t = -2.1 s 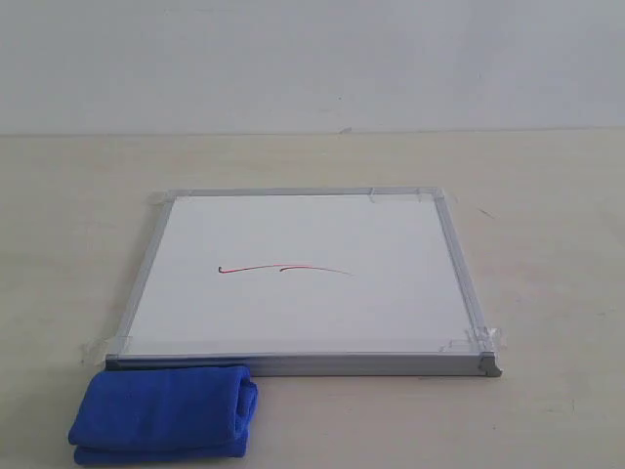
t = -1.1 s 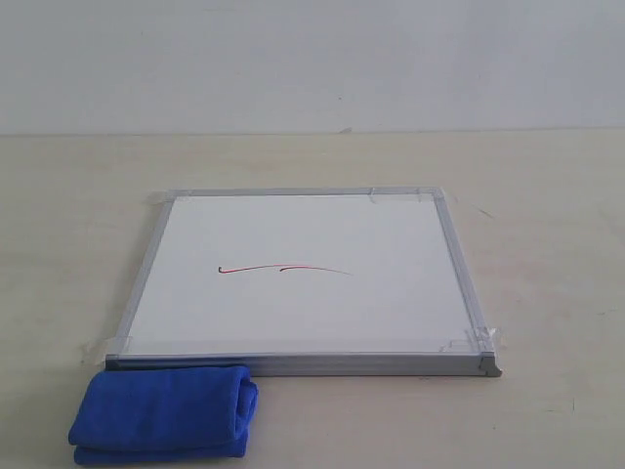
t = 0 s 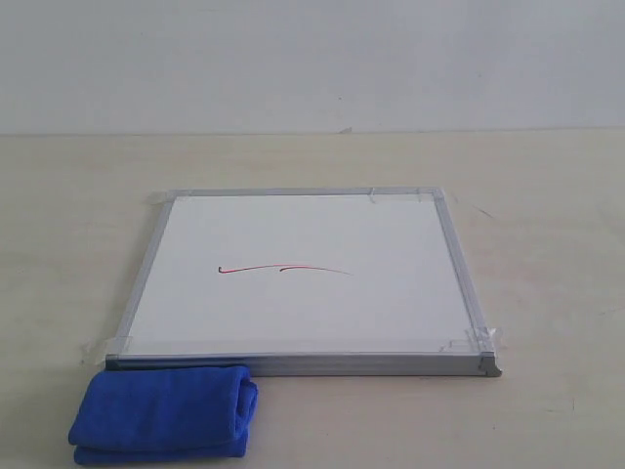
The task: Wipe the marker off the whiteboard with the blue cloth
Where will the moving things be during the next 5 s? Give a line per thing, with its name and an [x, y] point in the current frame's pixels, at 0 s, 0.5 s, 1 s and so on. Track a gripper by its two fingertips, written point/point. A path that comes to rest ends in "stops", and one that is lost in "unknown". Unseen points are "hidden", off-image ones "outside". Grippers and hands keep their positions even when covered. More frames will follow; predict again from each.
blue cloth: [163, 414] [163, 414] [163, 414] [163, 414] [163, 414] [163, 414] [162, 415] [144, 374] [162, 301] [323, 184] [362, 245]
robot's right gripper: outside outside outside [163, 282]/[205, 200] [104, 439]/[132, 357] [144, 458]/[167, 370] [146, 463]/[169, 380] [153, 428]/[157, 414] [132, 289]/[138, 276] [331, 170]/[339, 163] [357, 249]/[363, 242]

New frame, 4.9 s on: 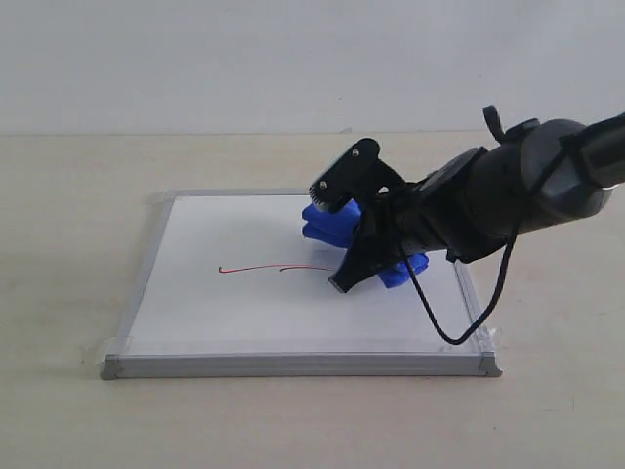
blue cloth: [364, 240] [351, 262] [336, 256] [321, 250] [313, 243] [331, 231] [266, 257] [280, 247] [268, 262] [259, 275] [247, 279]
robot's right gripper: [357, 239]/[364, 233] [342, 274]/[348, 268] [279, 316]/[285, 310] [325, 219]/[332, 215] [278, 277]/[284, 272] [292, 263]/[298, 259] [268, 265]/[275, 260] [306, 242]/[312, 237] [268, 283]/[273, 277] [293, 266]/[298, 260] [295, 271]/[299, 264]

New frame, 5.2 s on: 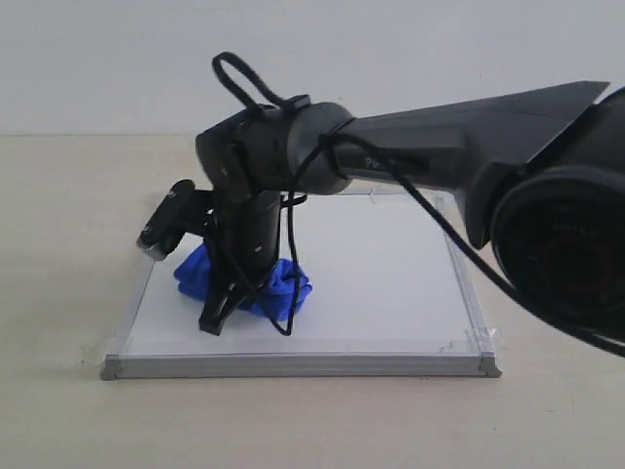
blue cloth: [242, 280] [238, 256] [281, 230] [232, 241] [175, 269] [238, 227] [205, 244] [199, 256] [215, 259] [210, 245] [208, 246]
robot's right gripper: [229, 311]/[233, 302] [269, 251]/[273, 244] [263, 243]/[267, 236] [175, 282]/[180, 275] [155, 289]/[160, 283] [260, 227]/[265, 221] [158, 285]/[164, 279] [238, 251]/[242, 244] [204, 288]/[208, 282] [207, 278]/[211, 272] [215, 255]/[220, 249]

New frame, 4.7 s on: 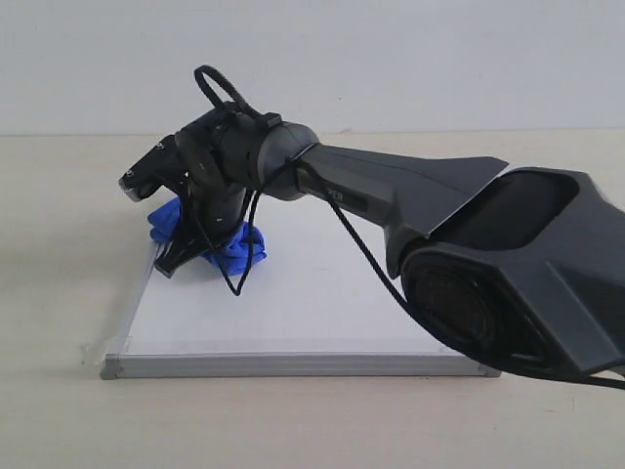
blue cloth: [206, 234] [209, 256] [222, 245] [295, 215] [431, 223] [515, 253] [511, 266] [506, 266] stops
robot's right gripper: [208, 253]/[213, 247] [218, 270]/[221, 264] [209, 281]/[214, 275] [251, 224]/[257, 219] [460, 227]/[468, 223] [496, 251]/[505, 249] [480, 267]/[505, 262] [457, 236]/[520, 223] [484, 266]/[486, 265] [511, 192]/[513, 192] [539, 244]/[541, 244]

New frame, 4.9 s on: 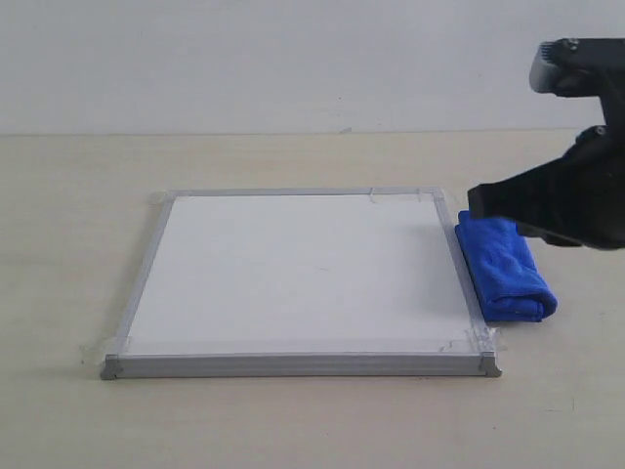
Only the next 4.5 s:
robot's right gripper: [522, 221]/[524, 221] [556, 231]/[558, 231] outside outside outside outside stops

